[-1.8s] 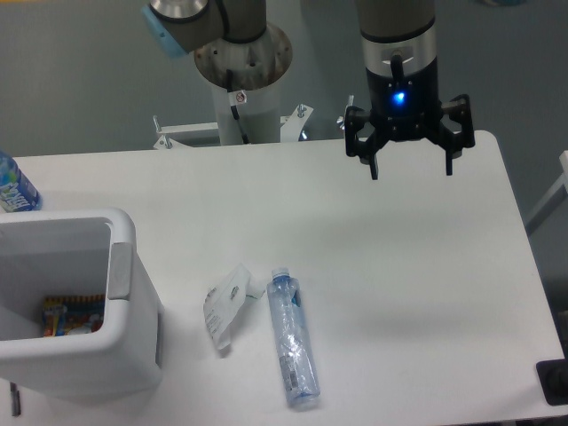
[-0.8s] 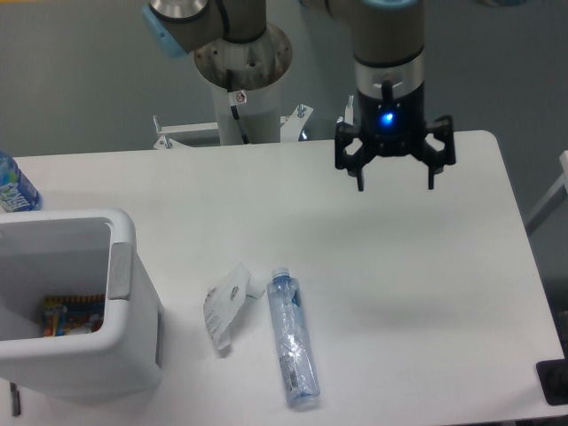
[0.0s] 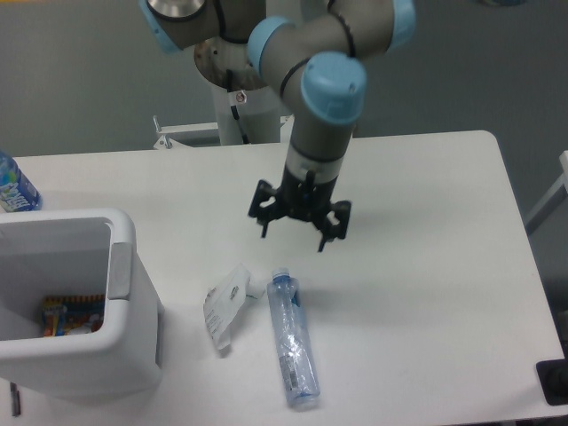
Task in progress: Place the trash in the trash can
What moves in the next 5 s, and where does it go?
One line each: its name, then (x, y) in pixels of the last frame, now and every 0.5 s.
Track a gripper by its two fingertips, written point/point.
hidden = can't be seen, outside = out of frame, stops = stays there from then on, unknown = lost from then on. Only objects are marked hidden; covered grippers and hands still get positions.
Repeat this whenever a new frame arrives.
white crumpled wrapper: (228, 307) (228, 307) (228, 307) (223, 308) (223, 310) (236, 317) (169, 303) (86, 278) (52, 280) (62, 302) (69, 318)
gripper: (321, 246)/(269, 233) (284, 288)/(234, 275) (265, 287)/(234, 279) (252, 283)/(244, 281) (247, 284)/(247, 284) (259, 280)/(259, 280) (235, 266)/(235, 266) (85, 208)/(85, 208) (51, 229)/(51, 229) (87, 251)/(17, 229) (206, 284)/(133, 273)

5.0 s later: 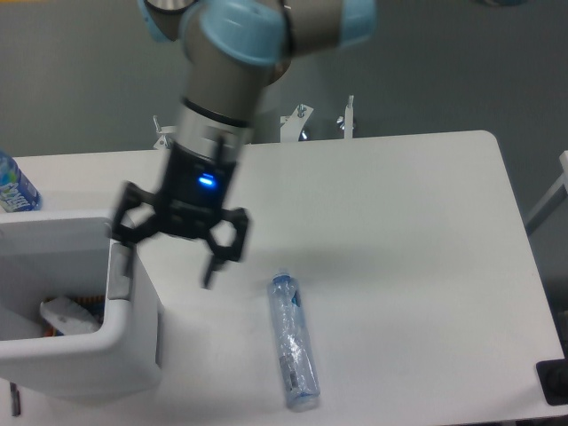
gripper: (206, 284)/(133, 273) (314, 300)/(252, 301) (330, 313)/(276, 311) (323, 326)/(273, 320) (328, 335)/(278, 328) (320, 338)/(271, 331) (319, 334)/(271, 327) (319, 329)/(272, 322) (316, 327)/(277, 321) (313, 327)/(280, 322) (312, 328)/(282, 323)

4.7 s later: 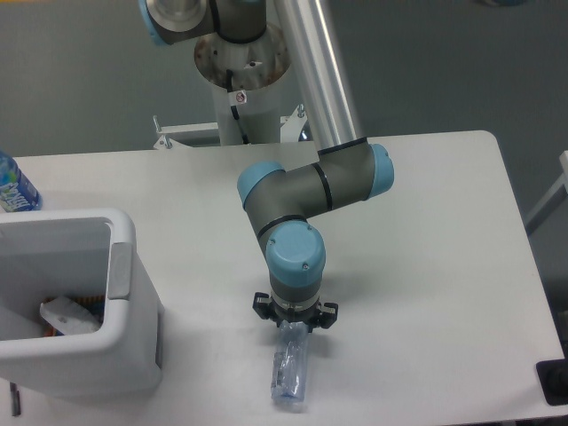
clear plastic bottle: (294, 342) (299, 345) (304, 348) (310, 354) (287, 352) (182, 323) (70, 291) (25, 276) (49, 286) (78, 289) (76, 288)
gripper: (312, 327)/(282, 323) (312, 328)/(282, 323) (316, 340)/(288, 336) (326, 345)/(294, 341) (322, 362)/(282, 358) (220, 330)/(173, 322) (82, 280)/(38, 265) (47, 281)/(5, 265) (73, 280)/(1, 253) (70, 276)/outside (169, 283)/(90, 266)

